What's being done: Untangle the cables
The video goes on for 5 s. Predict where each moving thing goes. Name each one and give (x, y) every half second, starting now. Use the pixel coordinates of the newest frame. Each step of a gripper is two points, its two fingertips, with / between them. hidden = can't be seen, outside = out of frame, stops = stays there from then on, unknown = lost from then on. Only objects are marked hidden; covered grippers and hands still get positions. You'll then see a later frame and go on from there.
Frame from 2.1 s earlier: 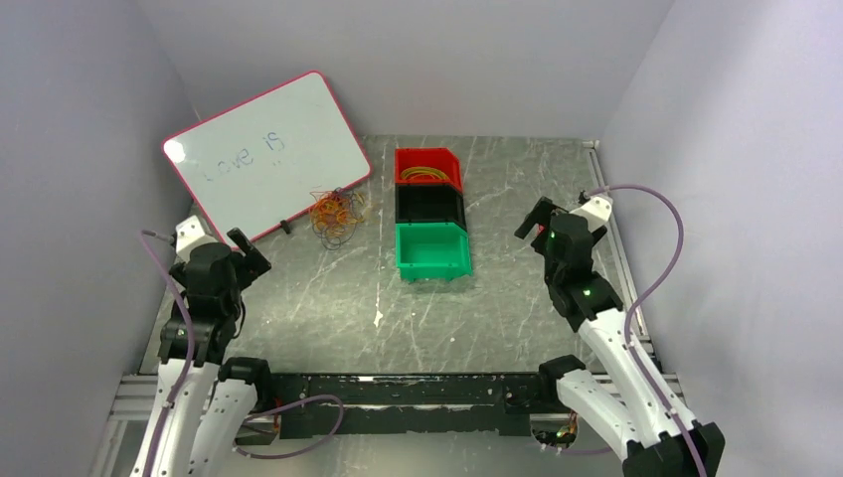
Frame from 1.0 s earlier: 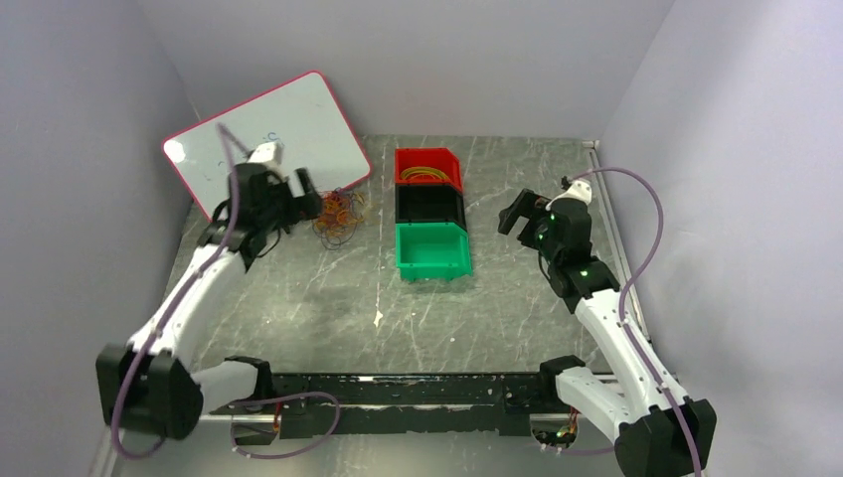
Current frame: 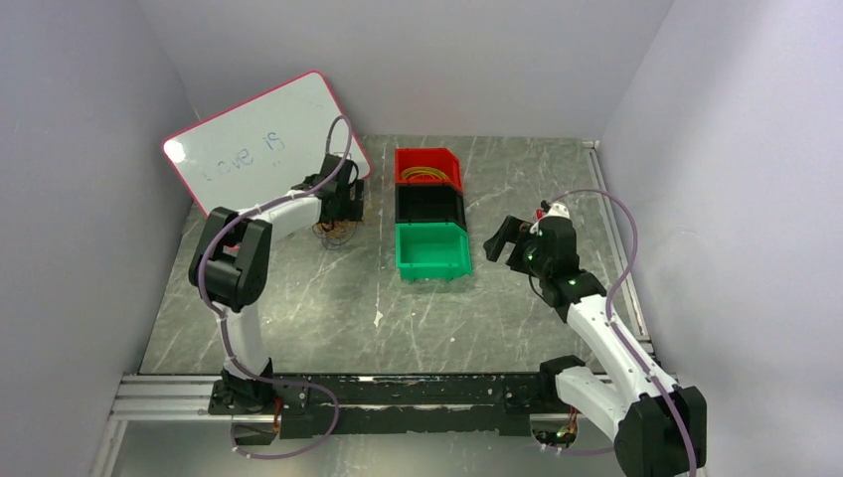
orange cable bundle: (333, 213) (333, 214) (332, 216) (338, 250) (347, 291) (349, 302) stops
long purple cable: (337, 219) (336, 220) (334, 223) (339, 257) (346, 300) (348, 311) stops
dark purple cable: (340, 224) (339, 225) (337, 228) (343, 261) (352, 303) (354, 312) stops
yellow cable: (353, 206) (352, 206) (350, 208) (358, 240) (369, 278) (371, 290) stops
robot's left gripper: (324, 213)/(356, 215) (336, 214)/(349, 215) (338, 213)/(338, 213) (346, 239)/(346, 239) (355, 294)/(357, 294) (326, 270)/(343, 269) (308, 250)/(332, 247) (302, 247)/(325, 245) (295, 248)/(315, 246) stops
robot's right gripper: (486, 243)/(519, 253) (486, 244)/(518, 254) (486, 244)/(517, 254) (486, 244)/(518, 255) (487, 245)/(518, 255) (487, 245)/(518, 253) (447, 257)/(479, 252) (382, 312)/(413, 307) (369, 317)/(391, 318) (360, 324)/(375, 324) (361, 323)/(365, 323)

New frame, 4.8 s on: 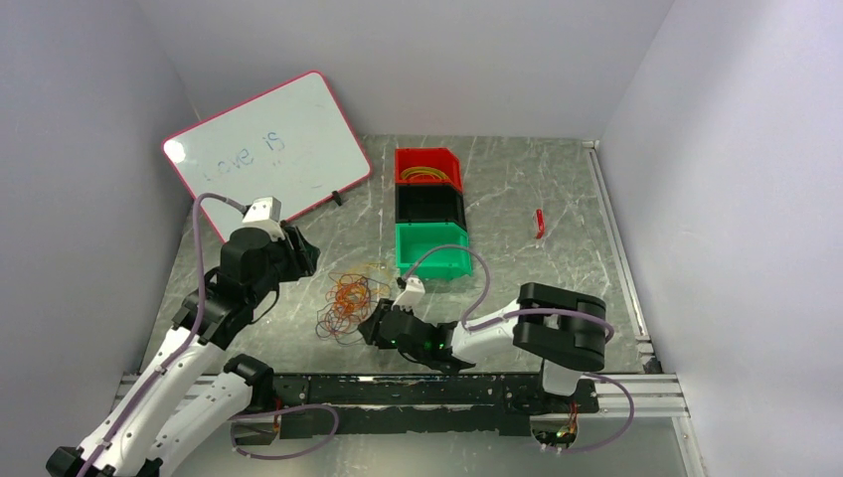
long purple cable: (348, 311) (347, 310) (344, 307) (346, 301) (346, 290) (349, 281) (349, 281) (349, 281) (349, 277) (349, 264) (352, 249)
robot's left gripper: (297, 251)/(317, 249) (286, 250)/(315, 247) (280, 252)/(317, 245) (286, 246)/(322, 243) (310, 234)/(341, 240) (314, 225)/(343, 238) (339, 219)/(364, 243) (351, 220)/(372, 243) (359, 229)/(371, 242) (363, 237)/(369, 243) (363, 243)/(367, 247)
robot's right gripper: (359, 325)/(369, 325) (362, 322)/(363, 322) (362, 312)/(362, 312) (378, 281)/(378, 280) (359, 248)/(359, 248) (358, 227)/(358, 227) (353, 233)/(353, 233) (350, 235)/(350, 235) (346, 224)/(346, 224) (347, 197)/(348, 197) (353, 165)/(353, 165)

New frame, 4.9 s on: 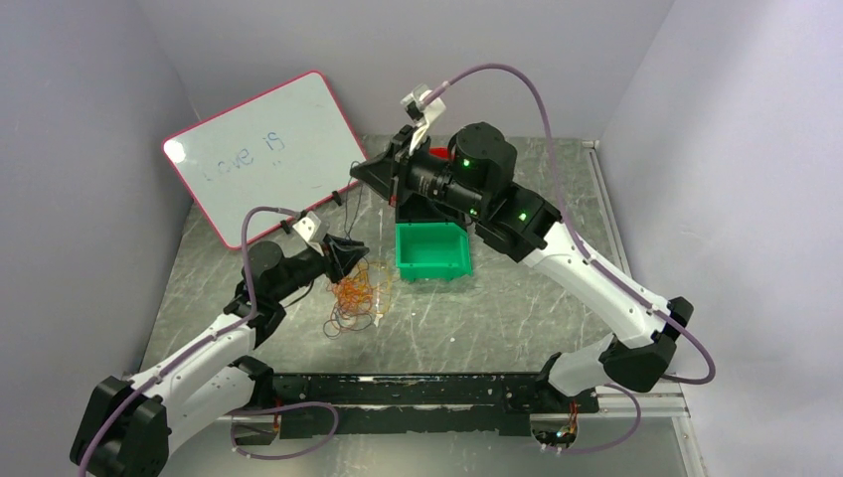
long purple cable: (352, 250) (356, 239) (361, 220) (401, 184) (441, 147) (472, 135) (457, 158) (450, 179) (437, 177) (441, 156) (446, 127)
robot's left gripper: (363, 243)/(367, 247) (366, 254)/(368, 256) (367, 264)/(369, 266) (365, 267)/(367, 269) (364, 268)/(366, 269) (357, 265)/(363, 268) (335, 225)/(363, 237) (326, 204)/(356, 219) (325, 209)/(355, 222) (313, 219)/(344, 229) (306, 233)/(338, 241)
robot's right gripper: (353, 168)/(353, 168) (359, 135)/(359, 135) (377, 111)/(378, 110) (428, 74)/(429, 73) (497, 46)/(497, 46) (536, 44)/(537, 44) (508, 90)/(509, 90) (477, 117)/(477, 117) (469, 120)/(469, 120) (465, 96)/(465, 96) (469, 75)/(469, 75)

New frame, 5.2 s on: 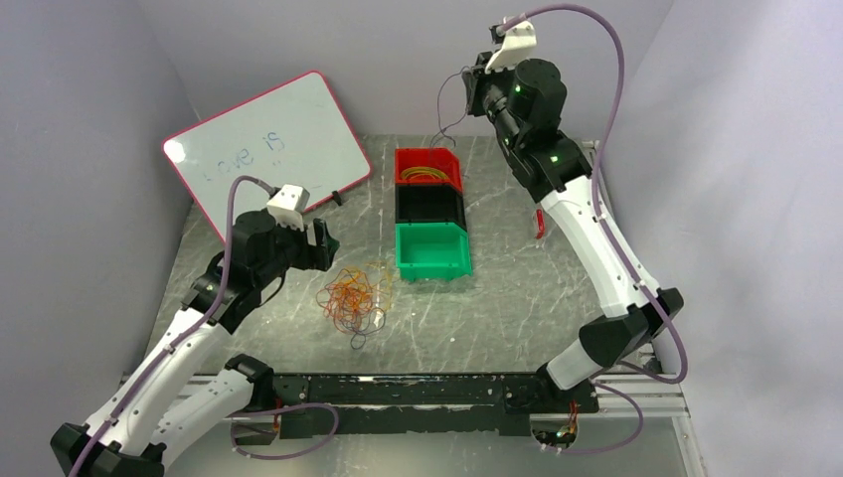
long purple cable: (448, 116) (446, 108) (444, 103) (439, 111) (433, 135) (427, 148) (427, 164) stops
robot's right gripper: (466, 73)/(467, 73) (479, 63)/(479, 63) (469, 48)/(469, 48) (457, 62)/(457, 62) (446, 95)/(447, 95) (442, 115)/(442, 115) (441, 144)/(441, 144) (439, 163)/(439, 163) (437, 168)/(438, 167) (432, 162)/(442, 160) (436, 141)/(453, 138)

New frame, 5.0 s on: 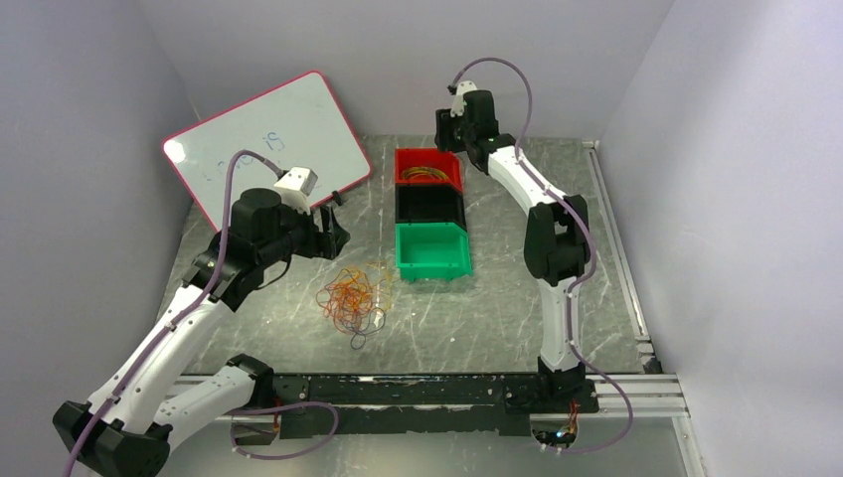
robot's right gripper: (436, 141)/(453, 138) (461, 144)/(475, 143) (463, 170)/(474, 171) (462, 169)/(465, 169) (461, 166)/(462, 166) (432, 157)/(432, 157) (430, 176)/(430, 176) (429, 175)/(433, 175) (426, 158)/(438, 156) (430, 146)/(448, 143) (441, 164)/(458, 161)

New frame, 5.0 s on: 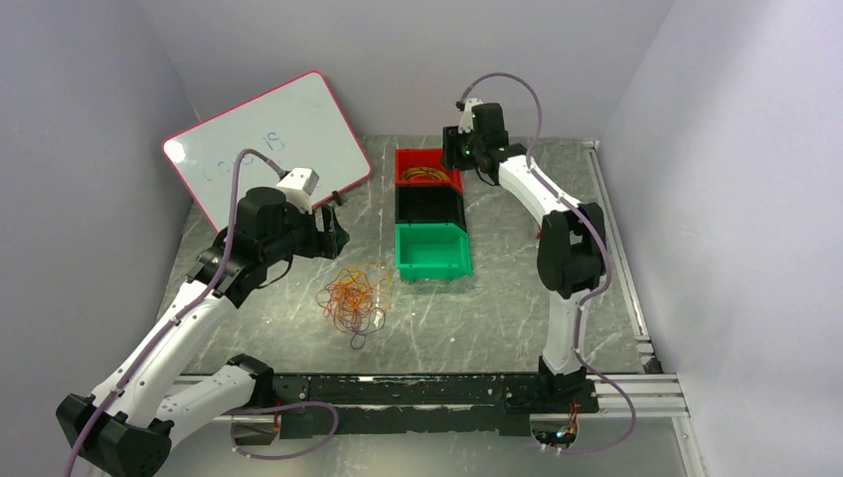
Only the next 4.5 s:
dark purple cable: (360, 319) (360, 319) (360, 319) (360, 319) (360, 319) (360, 319) (360, 317) (353, 295) (345, 270) (337, 244)
robot's left gripper: (318, 230)/(348, 235) (323, 240)/(351, 243) (321, 270)/(347, 268) (320, 276)/(346, 274) (320, 269)/(346, 268) (319, 266)/(345, 265) (317, 264)/(344, 263) (310, 254)/(339, 256) (305, 239)/(335, 245) (316, 232)/(345, 240)
robot's right gripper: (441, 161)/(457, 159) (435, 187)/(452, 183) (395, 277)/(410, 271) (367, 322)/(384, 319) (363, 318)/(374, 318) (365, 312)/(369, 312) (367, 307)/(367, 307) (355, 270)/(355, 270) (335, 224)/(335, 223) (325, 216)/(325, 216)

